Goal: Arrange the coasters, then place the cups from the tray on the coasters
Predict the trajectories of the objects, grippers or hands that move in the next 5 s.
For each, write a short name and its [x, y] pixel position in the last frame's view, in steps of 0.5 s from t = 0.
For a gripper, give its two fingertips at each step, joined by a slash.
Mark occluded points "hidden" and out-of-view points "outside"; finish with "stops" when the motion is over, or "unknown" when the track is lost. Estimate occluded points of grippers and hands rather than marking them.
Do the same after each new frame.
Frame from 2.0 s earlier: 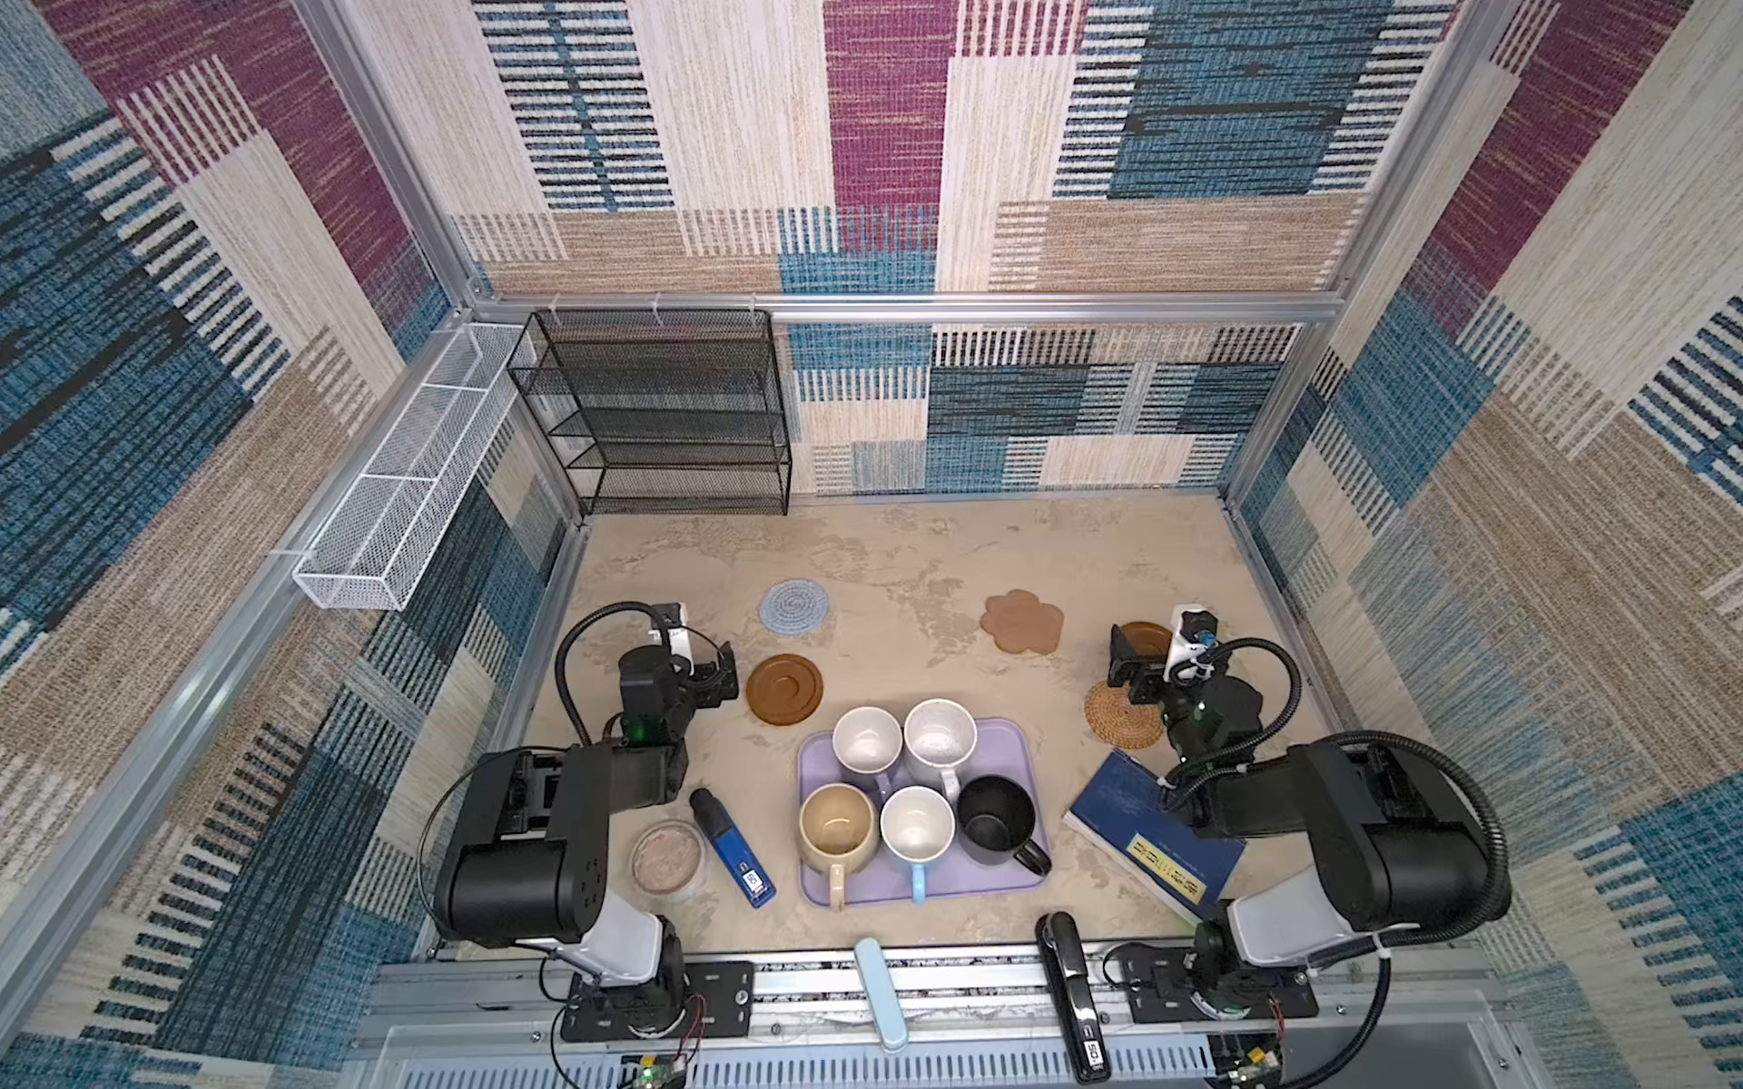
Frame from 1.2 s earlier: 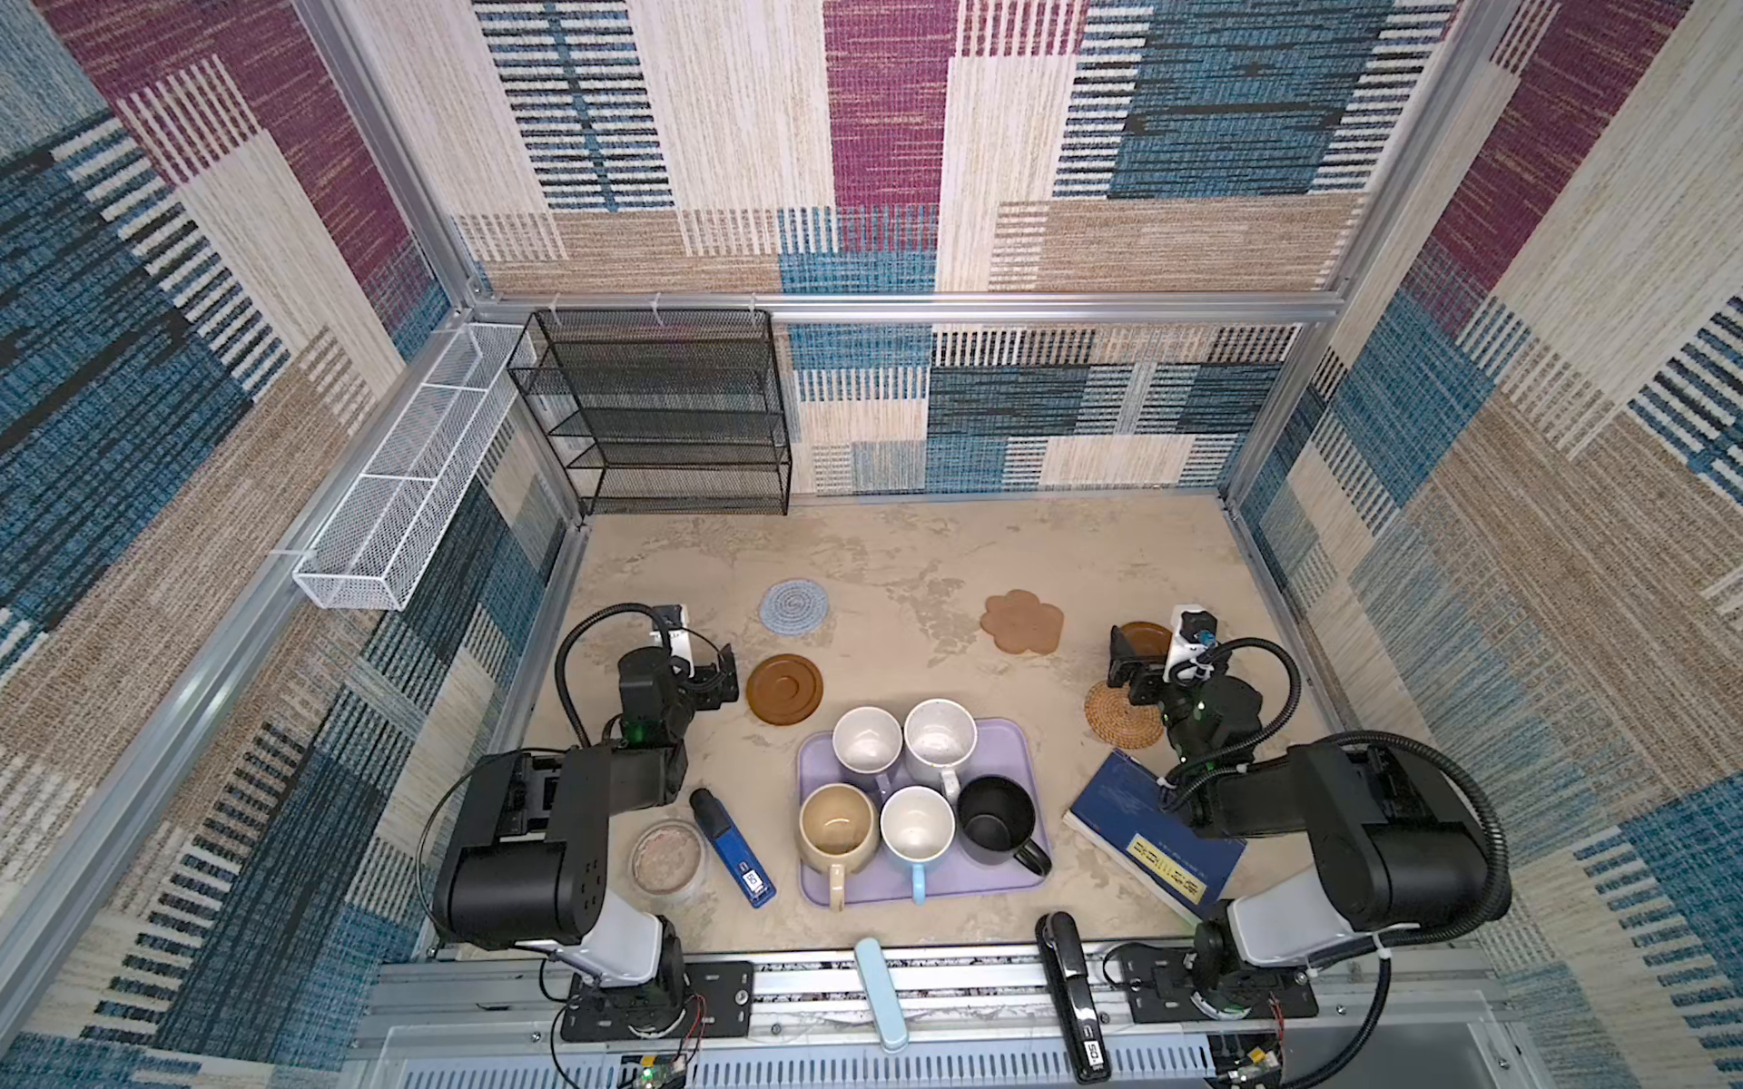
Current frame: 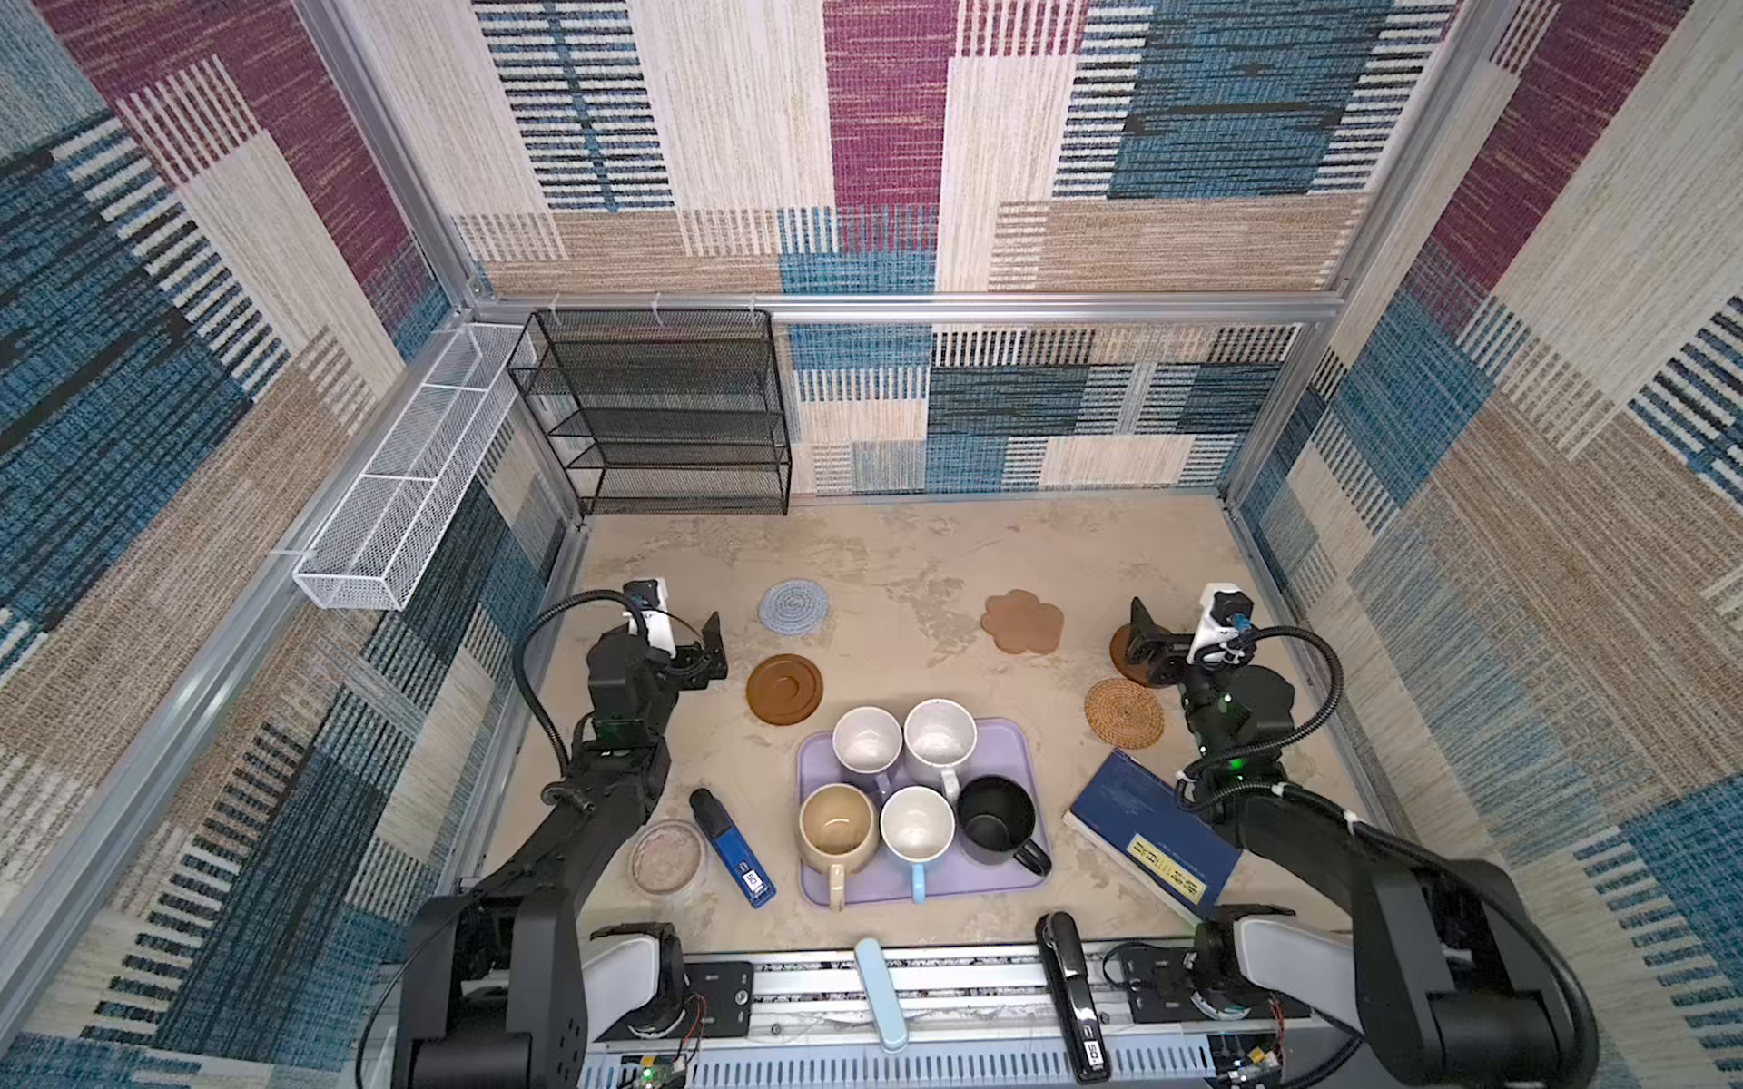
robot's left gripper: [643, 620]/[715, 616] [663, 633]/[721, 603] [719, 641]/[775, 618] [740, 676]/[789, 662] [748, 686]/[780, 679] [738, 663]/[762, 657] [725, 665]/[753, 658] [737, 615]/[777, 603] [792, 594]/[820, 587] [805, 606]/[833, 601] [835, 629]/[860, 627]
robot's right gripper: [1138, 600]/[1212, 600] [1144, 581]/[1211, 592] [1075, 584]/[1132, 582] [1041, 597]/[1095, 592] [1018, 604]/[1066, 594] [905, 637]/[949, 611] [878, 637]/[923, 610] [883, 621]/[933, 599] [898, 627]/[949, 608] [915, 625]/[967, 607] [921, 621]/[975, 603]

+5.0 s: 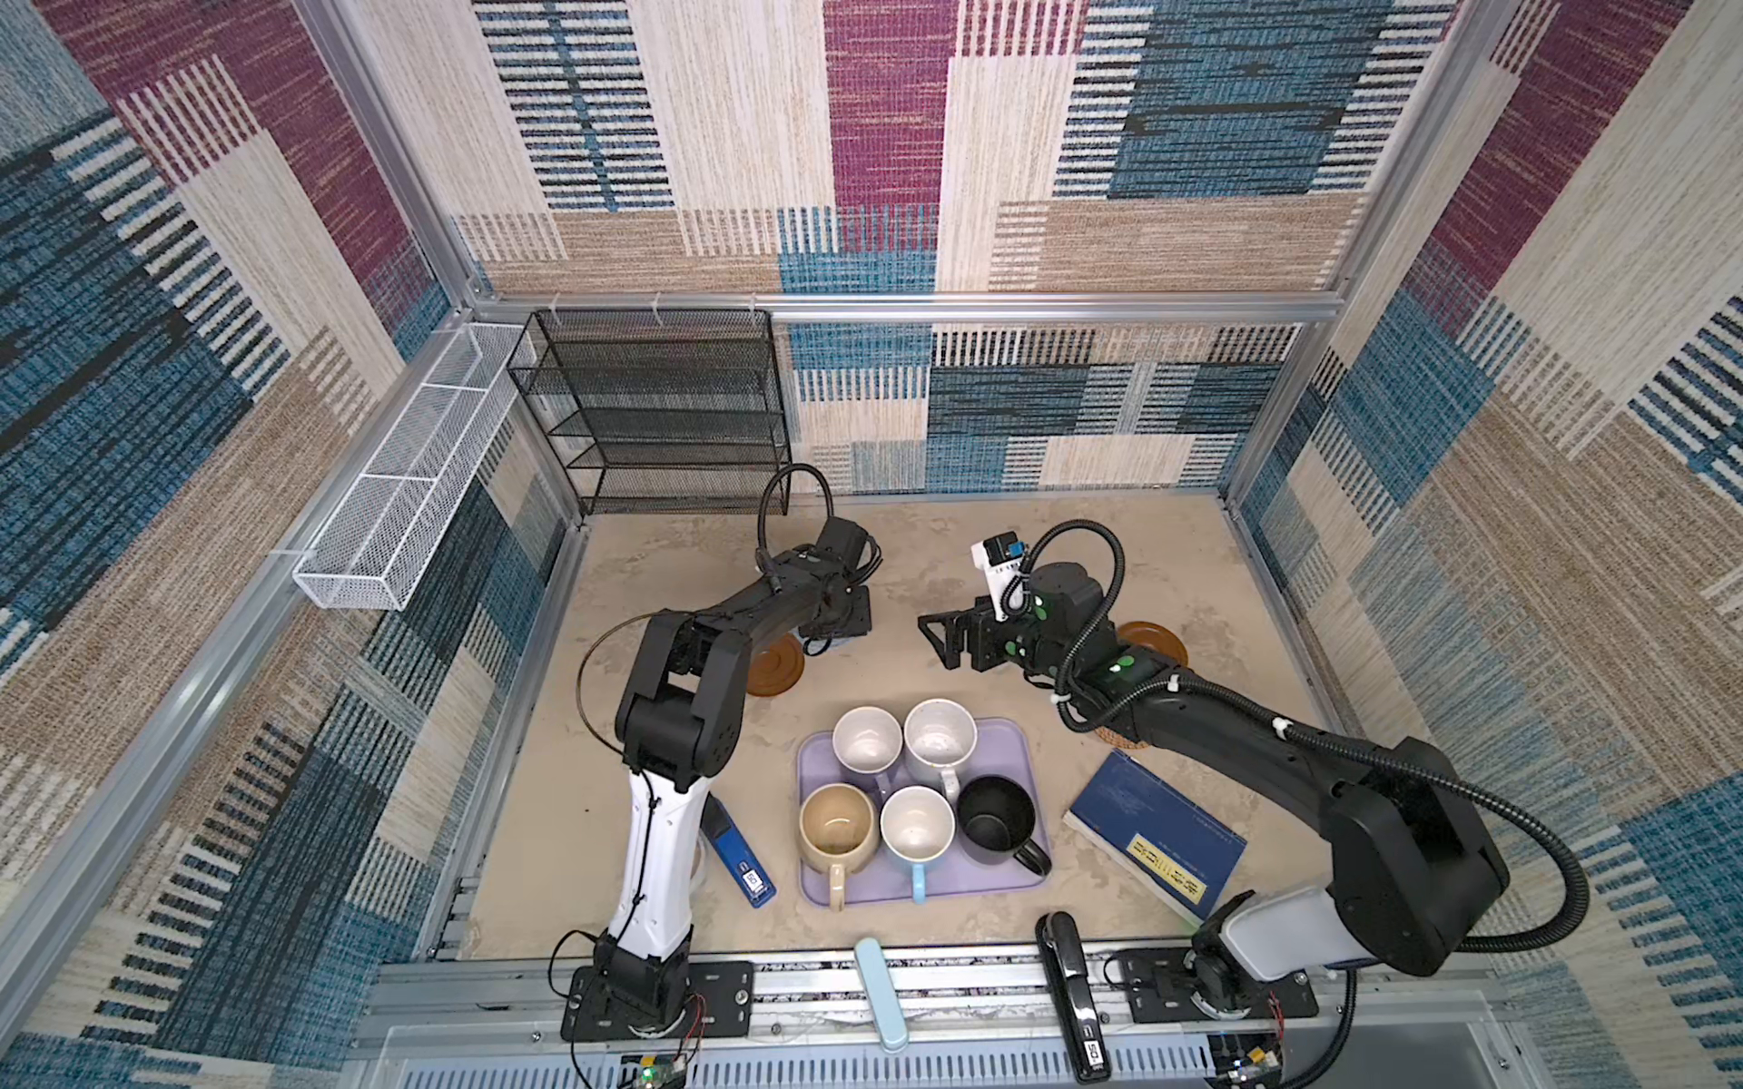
round light blue coaster: [825, 618] [842, 634] [844, 654] stops
paw-shaped cork coaster: hidden hidden hidden hidden hidden hidden [1021, 621] [1009, 625] [982, 632] [974, 635] [959, 640]
robot's left gripper: [835, 629]/[860, 627] [858, 637]/[880, 634] [858, 652]/[880, 649] [853, 663]/[879, 660] [840, 629]/[897, 619] [862, 634]/[919, 623] [862, 644]/[918, 633] [847, 640]/[905, 632] [847, 644]/[905, 636] stops
robot's right gripper: [921, 621]/[975, 603] [924, 619]/[979, 602] [923, 616]/[979, 600] [924, 616]/[979, 601] [983, 594]/[1041, 591] [1034, 598]/[1089, 605] [1031, 607]/[1077, 609] [1017, 628]/[1053, 627] [1000, 629]/[1037, 628] [971, 627]/[1004, 625] [961, 647]/[993, 647]

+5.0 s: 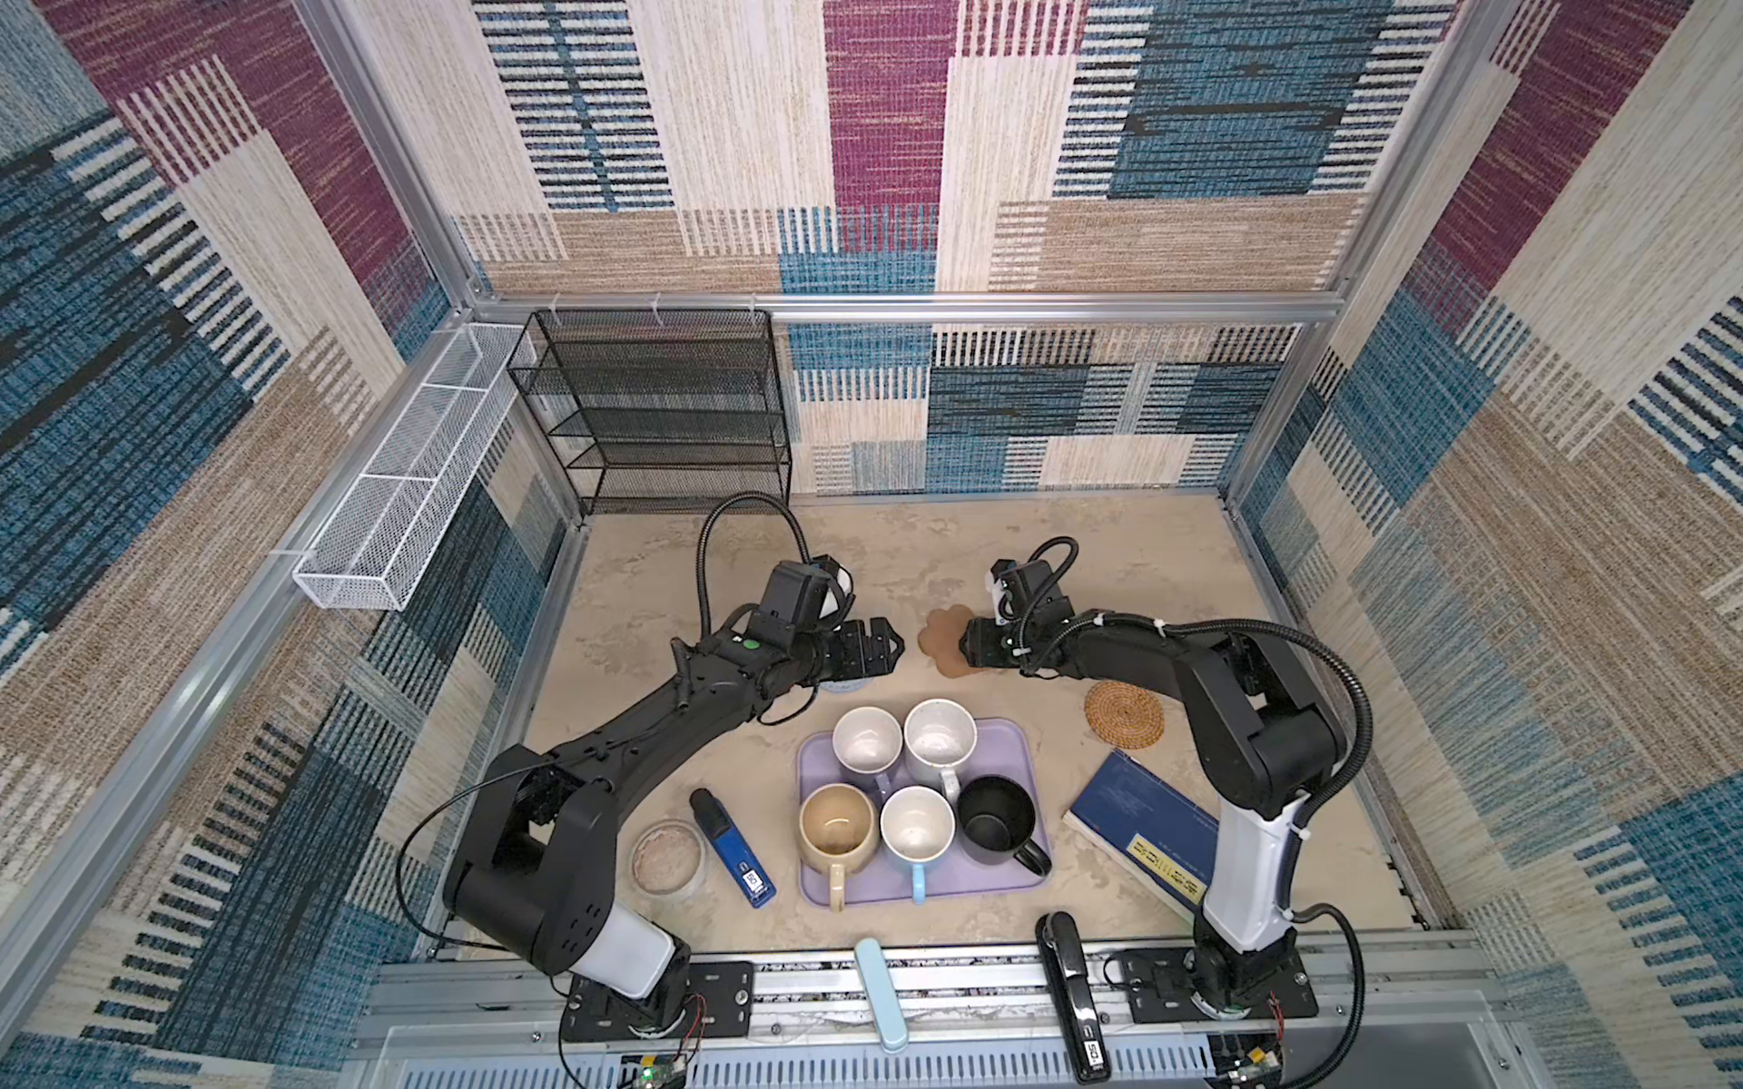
woven rattan coaster: [1122, 713] [1122, 713] [1122, 713] [1122, 713] [1118, 709] [1095, 685] [1073, 662] [1048, 641] [1035, 638] stops
robot's left gripper: [847, 655]/[904, 646] [845, 662]/[903, 653] [847, 654]/[904, 644] [864, 638]/[917, 627] [916, 624]/[973, 621] [935, 628]/[994, 627] [927, 631]/[986, 631] [907, 640]/[968, 639] stops
robot's right gripper: [961, 647]/[993, 647] [949, 653]/[978, 653] [949, 662]/[976, 663] [967, 640]/[1026, 641] [1089, 621]/[1148, 643] [1090, 688]/[1137, 706] [1059, 672]/[1091, 680] [1023, 629]/[1050, 636] [1013, 628]/[1040, 634] [1005, 630]/[1031, 635] [1008, 607]/[1053, 614]

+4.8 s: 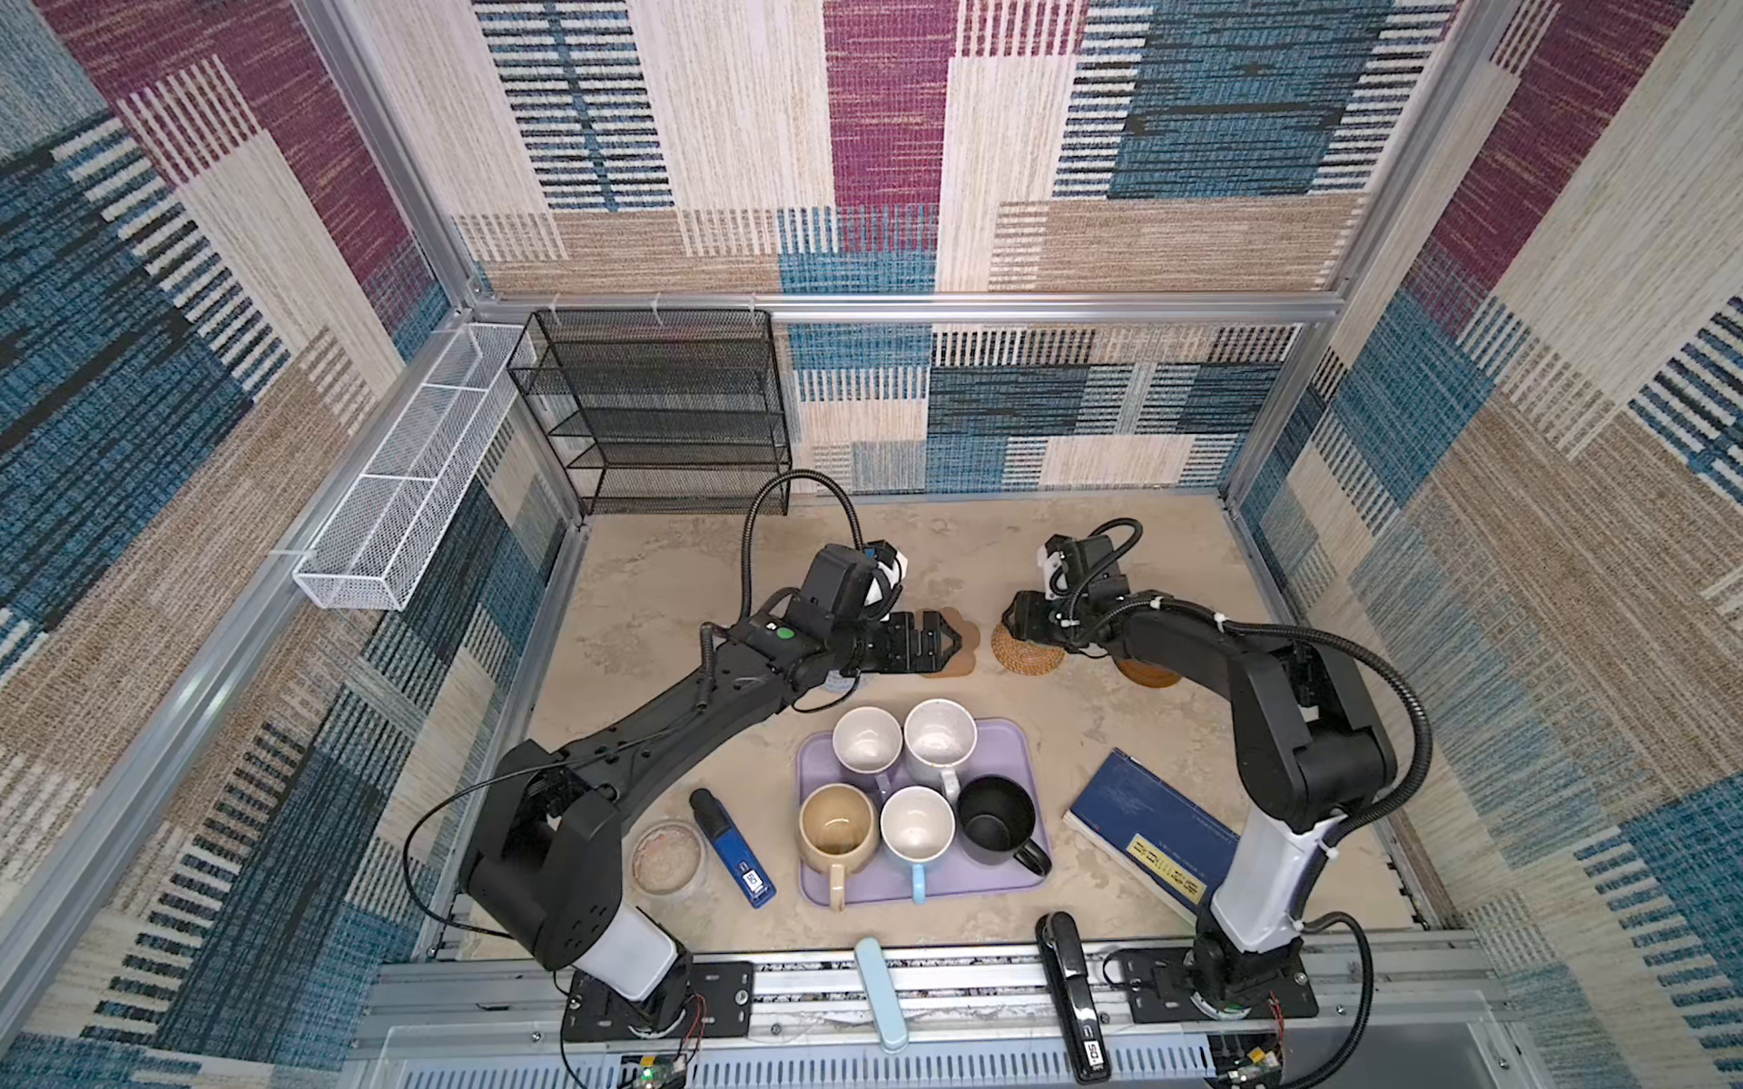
round brown wooden coaster: [1147, 653] [1147, 653] [1143, 653] [1129, 651] [1116, 649] stops
robot's left gripper: [901, 645]/[961, 642] [899, 640]/[959, 638] [930, 635]/[988, 633] [927, 642]/[985, 639] [911, 644]/[970, 642] [902, 644]/[962, 641] [855, 638]/[921, 636] [788, 692]/[856, 682] [810, 751]/[868, 729] [854, 777]/[895, 757] [874, 785]/[899, 771]
robot's right gripper: [1004, 617]/[1036, 623] [1078, 614]/[1137, 633] [1116, 641]/[1156, 654] [1100, 643]/[1130, 653] [1073, 635]/[1100, 641] [1069, 635]/[1097, 642] [1066, 588]/[1125, 597] [1049, 621]/[1087, 608] [991, 653]/[1022, 630] stops

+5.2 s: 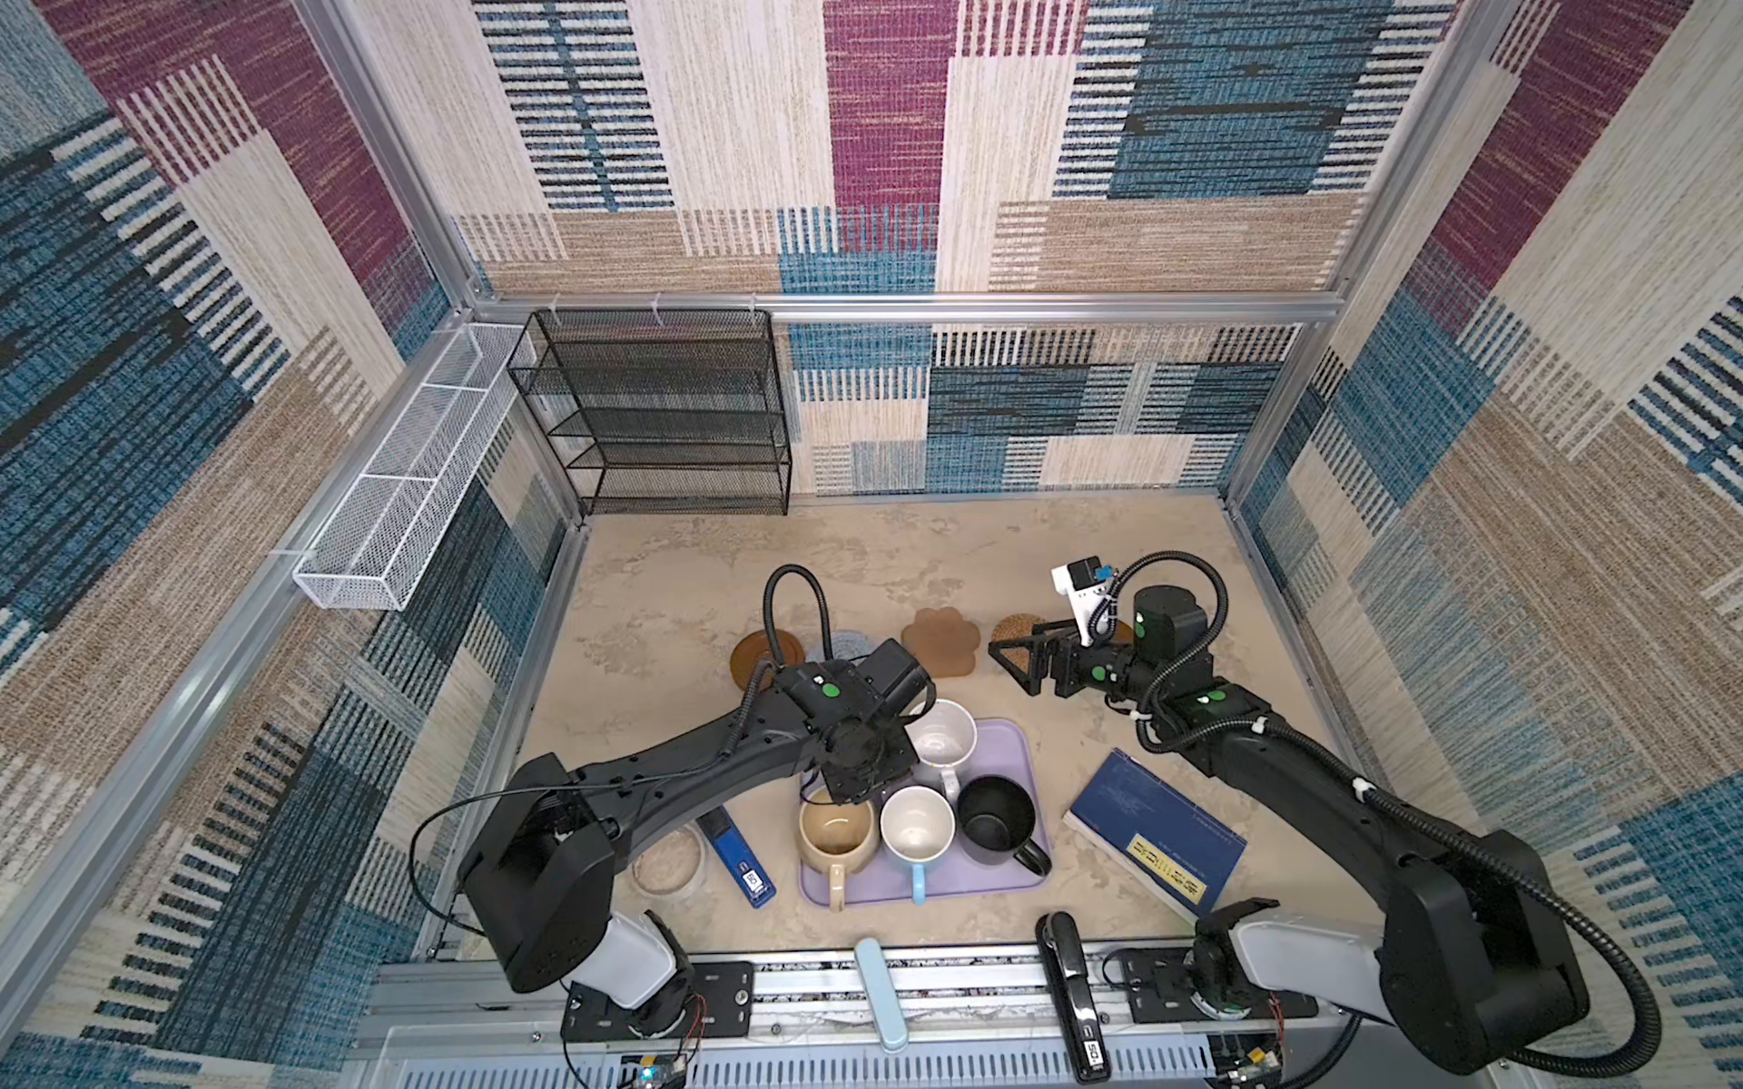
robot's left gripper: [879, 786]/[901, 774] [888, 791]/[906, 782] [879, 783]/[890, 778] [870, 772]/[882, 768] [859, 738]/[872, 735] [785, 689]/[798, 686] [760, 665]/[772, 663] [757, 661]/[769, 660] [756, 666]/[767, 665] stops
robot's right gripper: [990, 648]/[1031, 631] [990, 649]/[1031, 633] [990, 649]/[1032, 634] [988, 650]/[1030, 635] [963, 662]/[1001, 637] [909, 654]/[946, 624] [850, 644]/[888, 616] [848, 651]/[887, 625] [854, 655]/[894, 630] [859, 659]/[900, 634] [863, 661]/[908, 635]

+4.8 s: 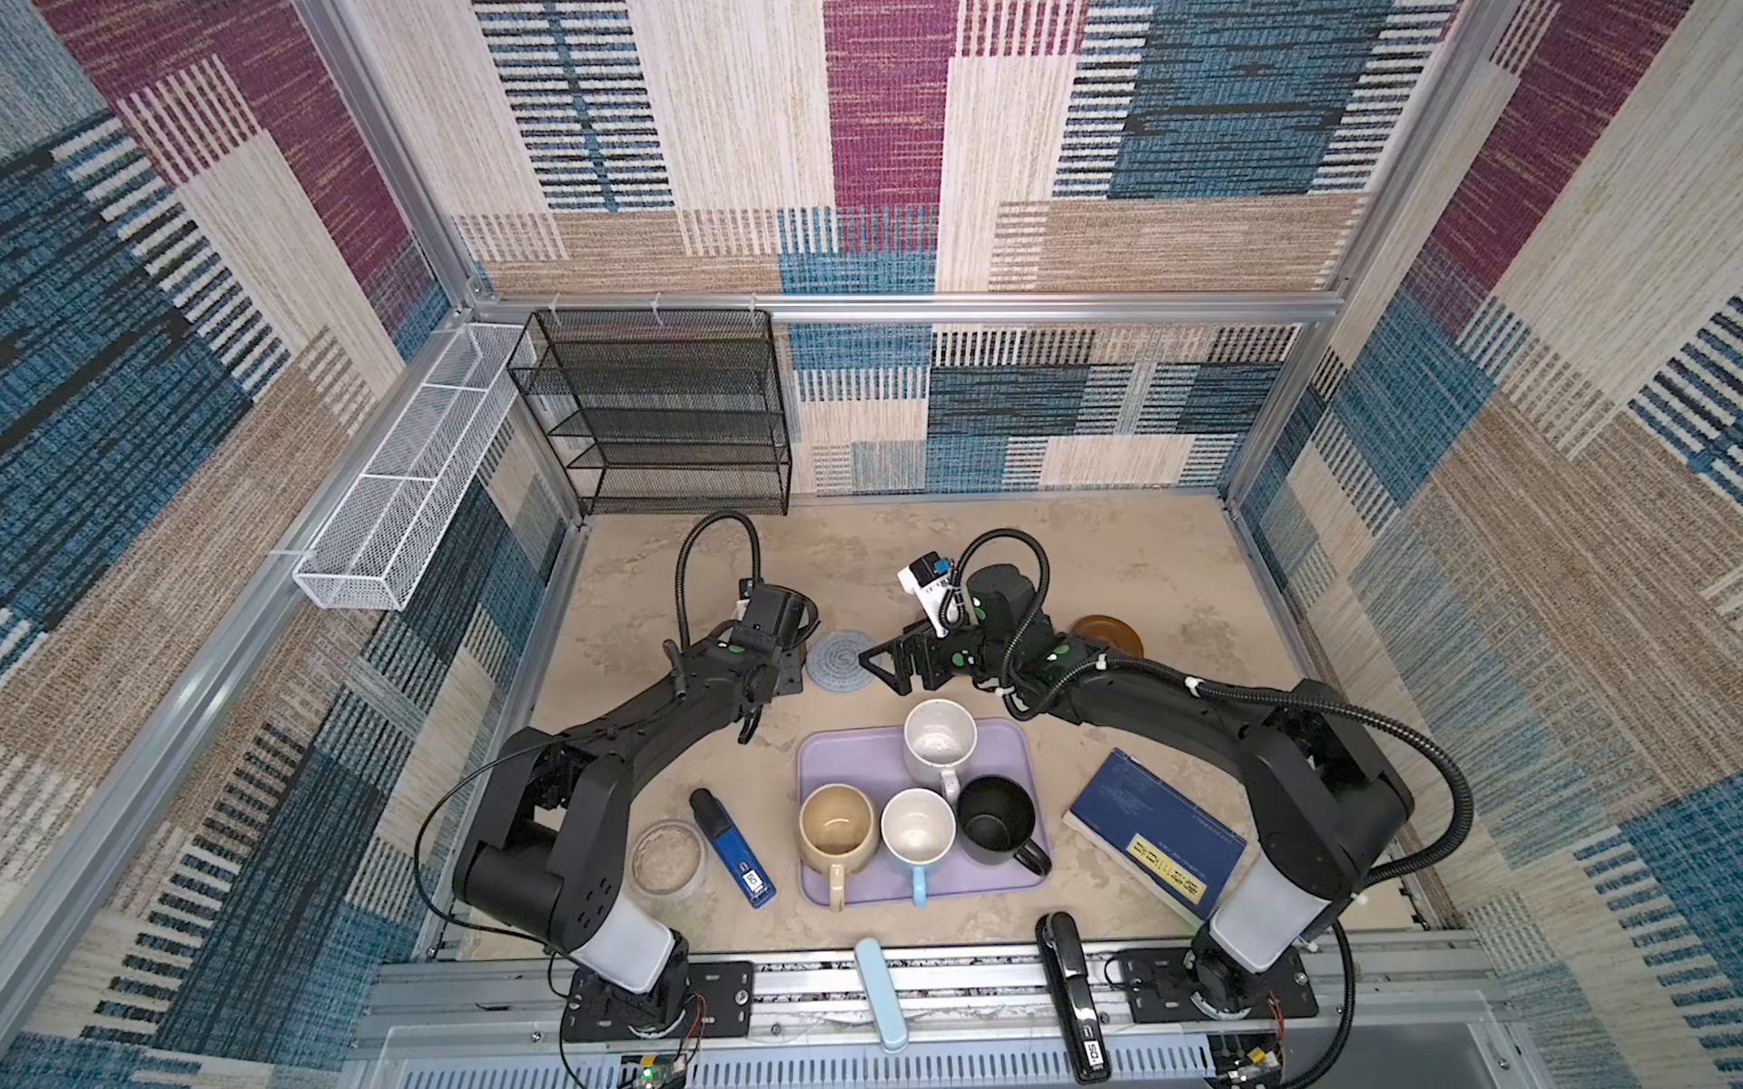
tall white speckled mug: [940, 741] [940, 741] [940, 741] [940, 741] [940, 737] [940, 730] [938, 725] [937, 722] [935, 713] [912, 674] [883, 632]
robot's left gripper: [750, 669]/[777, 666] [720, 662]/[792, 649] [773, 665]/[837, 656] [836, 711]/[896, 708] [848, 717]/[906, 711] [862, 716]/[920, 709] [874, 713]/[931, 705] [876, 709]/[933, 702] [871, 701]/[927, 694] [824, 666]/[887, 655] [768, 661]/[831, 640]
robot's right gripper: [861, 659]/[903, 634] [878, 656]/[931, 631] [942, 709]/[997, 687] [938, 769]/[988, 745] [939, 772]/[981, 751] [946, 768]/[977, 754] [952, 763]/[973, 753] [953, 751]/[965, 746] [952, 744]/[964, 739] [935, 713]/[947, 707] [890, 666]/[903, 662]

